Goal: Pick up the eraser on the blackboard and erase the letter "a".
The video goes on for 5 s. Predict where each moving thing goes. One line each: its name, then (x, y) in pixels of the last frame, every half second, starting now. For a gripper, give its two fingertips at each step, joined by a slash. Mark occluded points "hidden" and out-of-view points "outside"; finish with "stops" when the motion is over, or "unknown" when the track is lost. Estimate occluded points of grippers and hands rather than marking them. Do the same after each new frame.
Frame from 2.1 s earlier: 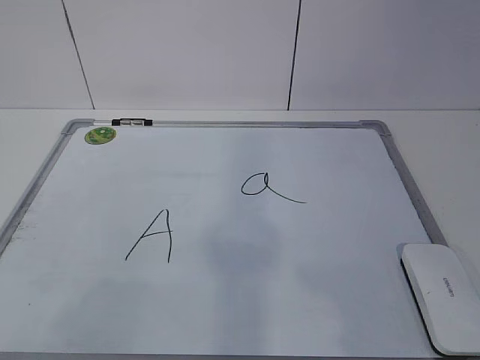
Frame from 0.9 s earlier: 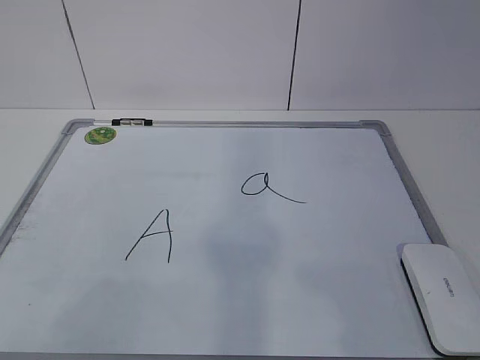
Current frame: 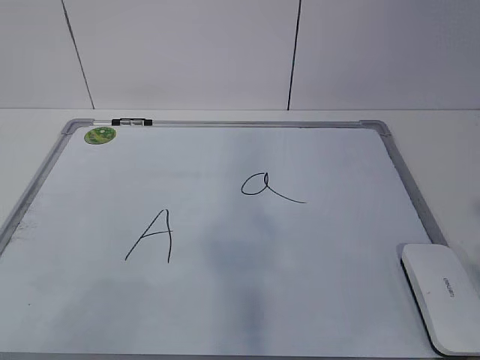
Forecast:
robot's right gripper: outside outside outside outside outside (469, 307)/outside (452, 294)/outside (450, 291)/outside (449, 290)/outside (459, 305)/outside (445, 302)/outside

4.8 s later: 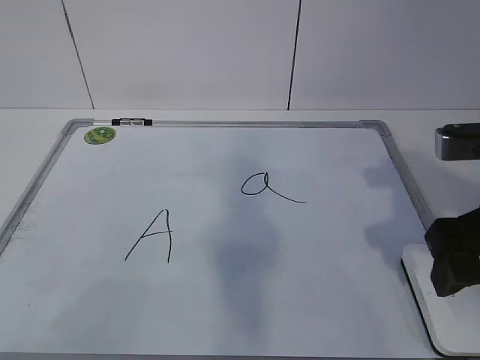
robot's right gripper: (448, 295)/outside (438, 290)/outside (438, 284)/outside (431, 303)/outside (431, 301)/outside (428, 301)/outside (423, 307)/outside (423, 309)/outside (420, 309)/outside (424, 309)/(478, 307) (425, 309)/(478, 307)

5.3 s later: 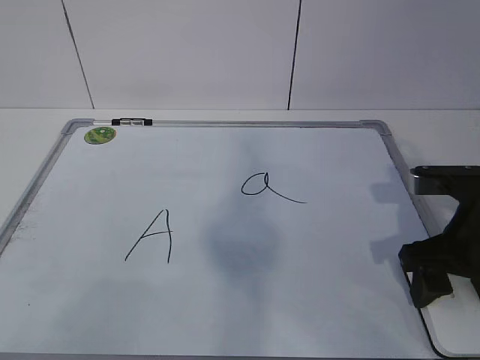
white eraser: (445, 299) (450, 272) (456, 278) (462, 291) (466, 286) (464, 271) (461, 267) (458, 263) stops
robot's left gripper: outside outside outside outside outside outside (13, 175)/(40, 176) (27, 172)/(46, 173) (41, 183)/(57, 182) (45, 186)/(58, 185) (45, 188)/(53, 187)
robot's right gripper: (427, 312)/outside (428, 279)/outside (439, 286)/outside (444, 300)/outside (447, 287)/outside (450, 279)/outside (443, 271)/outside (441, 268)/outside stops

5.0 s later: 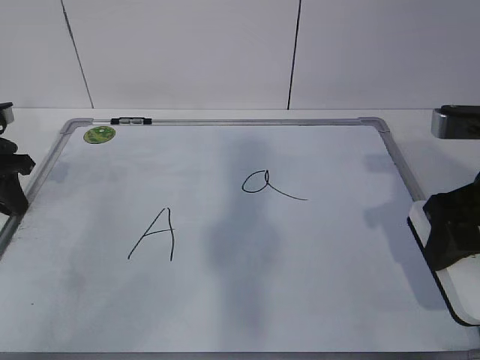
white eraser: (457, 263) (454, 263) (439, 209) (379, 202) (319, 196) (269, 192) (258, 194) (263, 191) (301, 173) (303, 172) (305, 171)
robot's right gripper: (439, 267)/outside (437, 268)/outside (416, 211)/(467, 205) (314, 190)/(355, 178) (264, 193)/(299, 182) (245, 194)/(278, 184) (233, 200)/(265, 186) (242, 193)/(275, 182) (283, 173)/(315, 166) (231, 197)/(263, 181) (247, 184)/(278, 169)

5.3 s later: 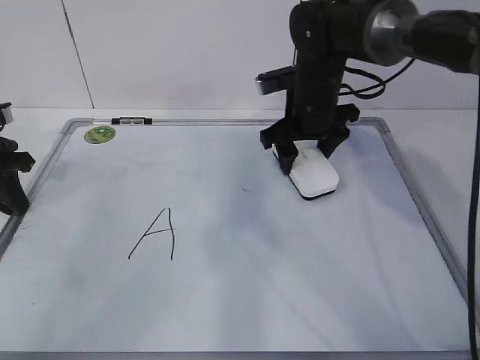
white eraser: (306, 170) (295, 186) (305, 181) (314, 176) (330, 144) (399, 185) (415, 194) (424, 199) (421, 196) (409, 193) (398, 197)
robot's right gripper: (282, 170)/(313, 159) (270, 191)/(302, 179) (223, 217)/(256, 199) (280, 187)/(312, 176) (303, 136)/(339, 126) (371, 181)/(414, 171) (395, 197)/(440, 191) (402, 198)/(447, 195) (394, 189)/(438, 186) (385, 195)/(426, 193) (375, 193)/(417, 191)

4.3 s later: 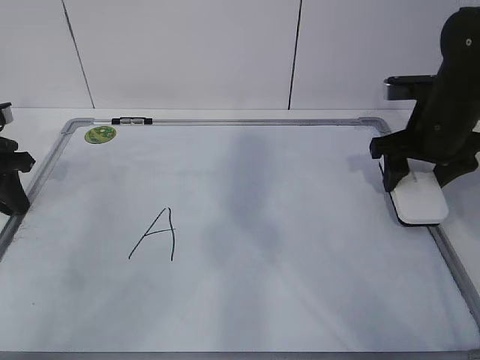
white eraser: (413, 191) (401, 196) stops
robot's left gripper: (47, 191)/(55, 190) (47, 191)/(55, 190) (47, 191)/(55, 190) (44, 191)/(57, 190) (26, 182)/(55, 181) outside outside outside outside outside outside
robot's right gripper: (388, 186)/(430, 184) (375, 193)/(416, 191) (376, 181)/(418, 179) (390, 164)/(435, 160) (389, 163)/(433, 159) (390, 115)/(438, 109) outside outside outside outside outside

